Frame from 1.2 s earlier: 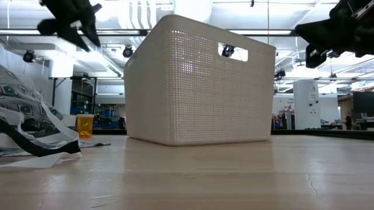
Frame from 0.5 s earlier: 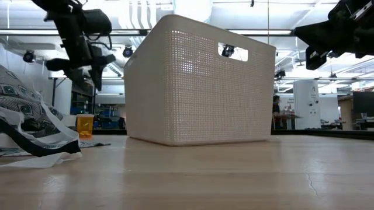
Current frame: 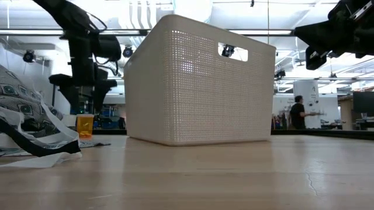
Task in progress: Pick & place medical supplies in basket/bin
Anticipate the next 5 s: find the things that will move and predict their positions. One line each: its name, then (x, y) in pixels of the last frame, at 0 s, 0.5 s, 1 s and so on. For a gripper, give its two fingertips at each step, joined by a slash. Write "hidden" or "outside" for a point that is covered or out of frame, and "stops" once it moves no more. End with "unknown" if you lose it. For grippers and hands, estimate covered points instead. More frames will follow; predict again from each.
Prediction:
orange pill bottle: (85, 127) (85, 127) (81, 126) (83, 105) (94, 77) hidden hidden hidden hidden hidden hidden
robot's left gripper: (81, 109)/(99, 110) (80, 122)/(98, 125) (83, 123)/(94, 125) (76, 109)/(85, 112) (108, 50)/(117, 49) (147, 46)/(154, 43) (153, 74)/(159, 72) (149, 76)/(155, 75) (148, 77)/(154, 75) (150, 70)/(159, 66) outside

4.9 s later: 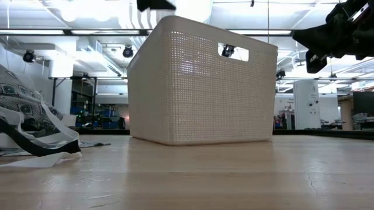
robot's left gripper: (170, 5)/outside outside (92, 16)/(92, 16) (87, 31)/(87, 31) (88, 34)/(88, 34) (91, 42)/(91, 42) (93, 52)/(93, 52) (95, 61)/(95, 61) (95, 66)/(95, 66) stops
robot's right gripper: (293, 35)/(293, 35) (293, 35)/(293, 35) (293, 35)/(293, 35) (302, 36)/(302, 36) (301, 41)/(301, 42) stops

